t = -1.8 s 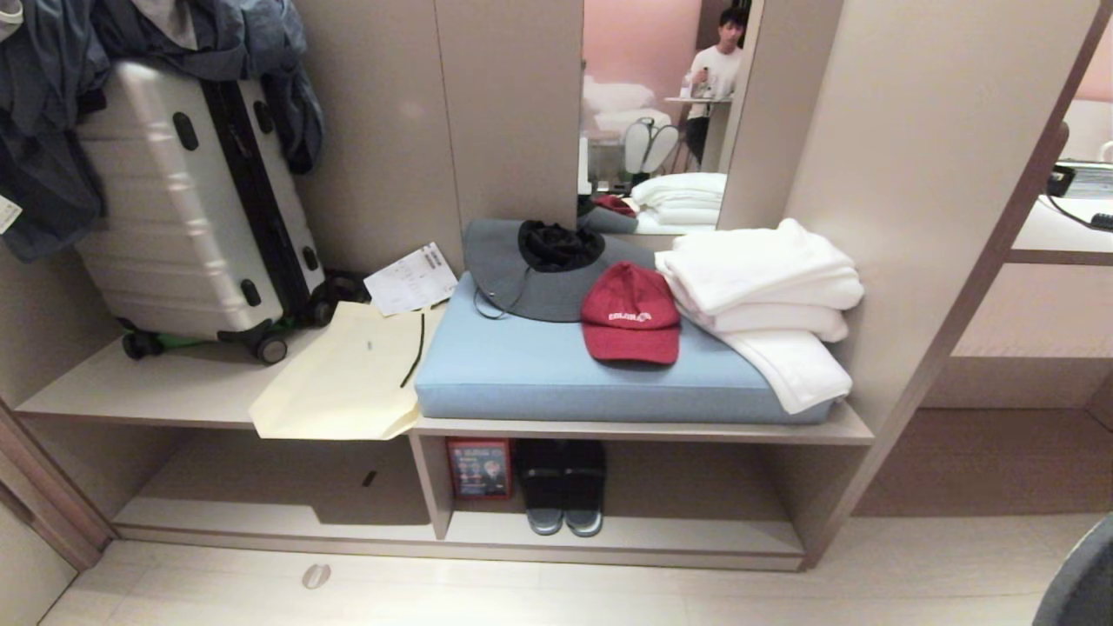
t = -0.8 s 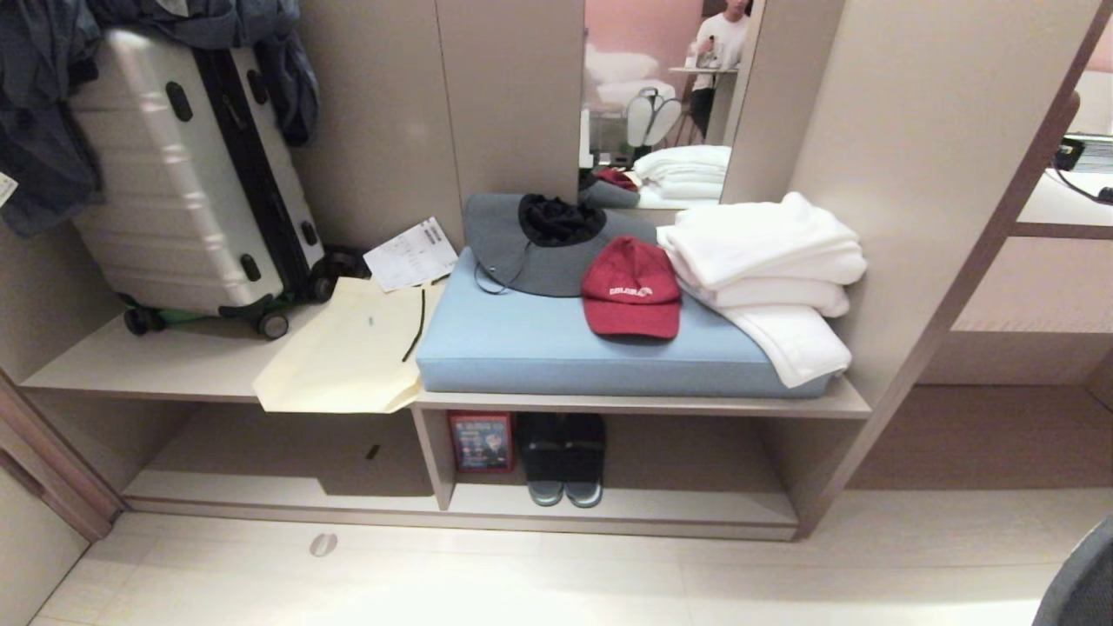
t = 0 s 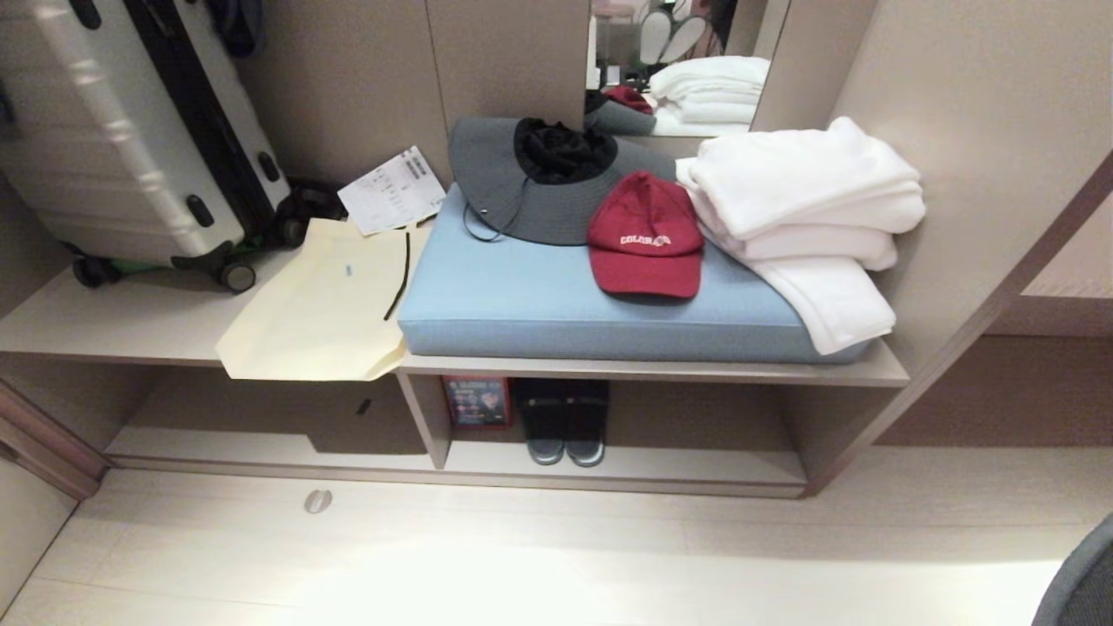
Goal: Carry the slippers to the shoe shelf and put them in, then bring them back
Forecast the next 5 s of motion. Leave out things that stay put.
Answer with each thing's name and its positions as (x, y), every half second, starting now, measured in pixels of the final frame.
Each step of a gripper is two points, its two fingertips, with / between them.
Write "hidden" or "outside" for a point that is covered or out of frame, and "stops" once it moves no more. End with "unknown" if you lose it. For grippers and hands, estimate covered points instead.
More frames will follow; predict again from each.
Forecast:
pair of dark slippers: (1087, 588) (1087, 588) (1086, 587) (1085, 586) (1085, 586) (1085, 586) (1085, 586) (1085, 585) (1084, 578) (1084, 556) (1085, 534)

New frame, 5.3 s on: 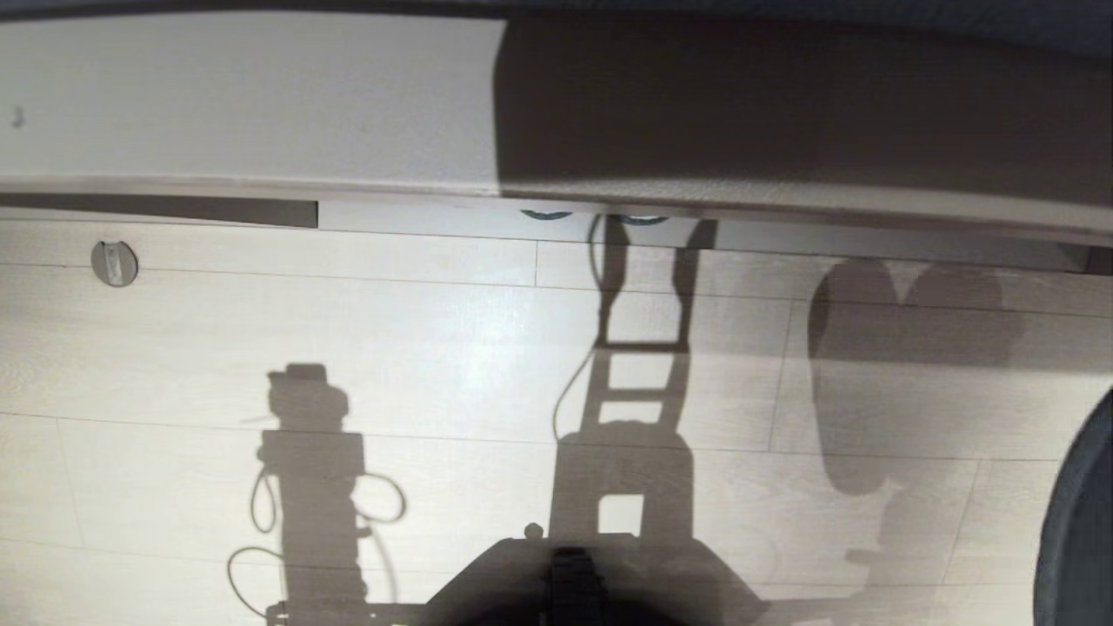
pair of dark slippers: (1085, 522) (1014, 381) (956, 284) (954, 229) (947, 183) (940, 168) (941, 150) (947, 110) (938, 73) (927, 74) (930, 84)
robot's right gripper: outside (1002, 328)/(1006, 327) (950, 254)/(954, 252) (965, 183)/(969, 182) (949, 132)/(953, 131) (942, 135)/(945, 135) (955, 133)/(958, 133) (961, 98)/(965, 97) (958, 42)/(968, 41) (910, 67)/(979, 60) (911, 83)/(1005, 74)

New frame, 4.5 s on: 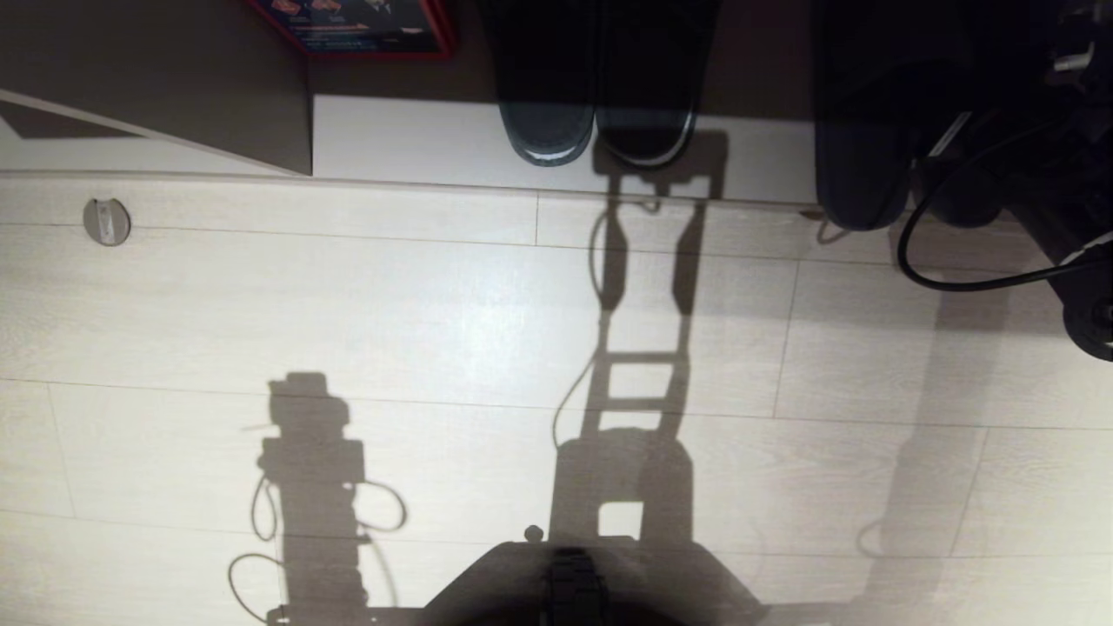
robot's right gripper: (912, 65)/(978, 59) (913, 76)/(1006, 67) (945, 127)/(1051, 112) outside outside outside outside outside outside outside outside

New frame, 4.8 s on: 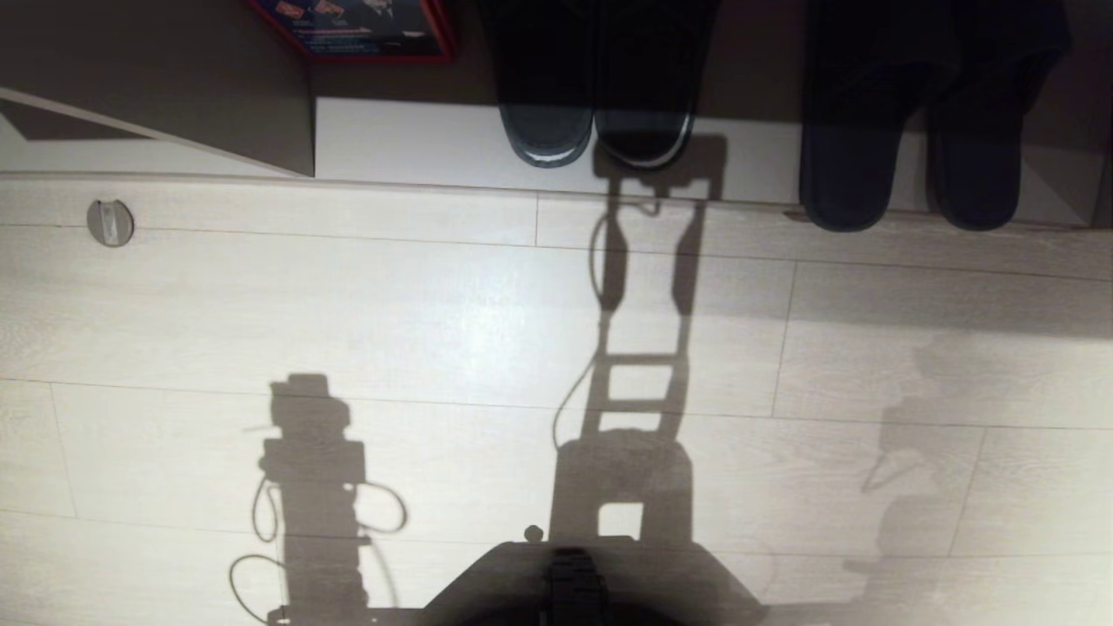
pair of dark slippers: (930, 90) (930, 90) (930, 90) (930, 90) (930, 90) (914, 78) (908, 64) (919, 77) (956, 194) (998, 337) (1036, 476)
robot's right gripper: outside (1058, 379)/(1068, 376) (928, 278)/(1004, 252) (893, 183)/(996, 151) (895, 109)/(1013, 81) (867, 56)/(982, 36) (875, 31)/(937, 22) (900, 38)/(904, 37) (923, 138)/(927, 137) (991, 302)/(995, 301) outside

